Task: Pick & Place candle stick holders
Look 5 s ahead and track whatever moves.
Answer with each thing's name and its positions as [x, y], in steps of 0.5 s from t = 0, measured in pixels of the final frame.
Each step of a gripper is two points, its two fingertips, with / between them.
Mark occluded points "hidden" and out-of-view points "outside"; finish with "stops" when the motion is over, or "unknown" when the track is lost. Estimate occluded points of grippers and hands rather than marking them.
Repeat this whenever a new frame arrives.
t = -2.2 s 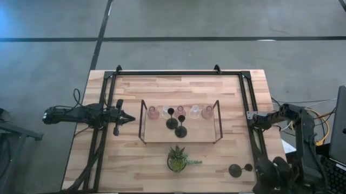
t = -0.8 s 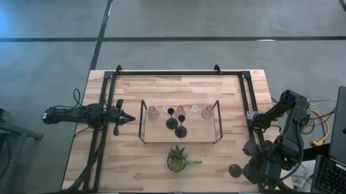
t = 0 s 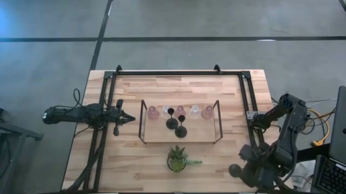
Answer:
black candlestick holder: [240, 170] [229, 162] [219, 154] [209, 144] [200, 129] [197, 119] [195, 120] [193, 120] [192, 120] stops
robot's right gripper: [249, 168]/[251, 165] [248, 166]/[248, 166] [240, 163]/[241, 162] [223, 136]/[223, 136] [209, 120]/[209, 120] [207, 113]/[207, 113] [203, 114]/[203, 114] [202, 115]/[202, 115] [200, 114]/[200, 114] stops

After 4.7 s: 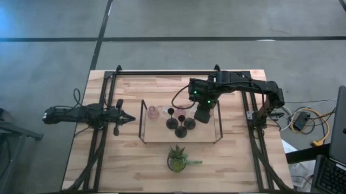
robot's right gripper: [200, 113]/[200, 113] [199, 114]/[199, 114] [199, 112]/[199, 112] [198, 112]/[198, 112] [196, 112]/[197, 110] [197, 112]/[197, 110] [198, 110]/[199, 107] [199, 110]/[201, 106] [210, 107]/[210, 105] [225, 110]/[225, 110] [225, 113]/[225, 113]

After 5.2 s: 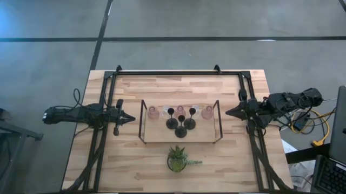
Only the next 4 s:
robot's right gripper: [226, 113]/[226, 113] [225, 115]/[225, 115] [224, 111]/[224, 111] [225, 115]/[225, 115] [220, 118]/[220, 118] stops

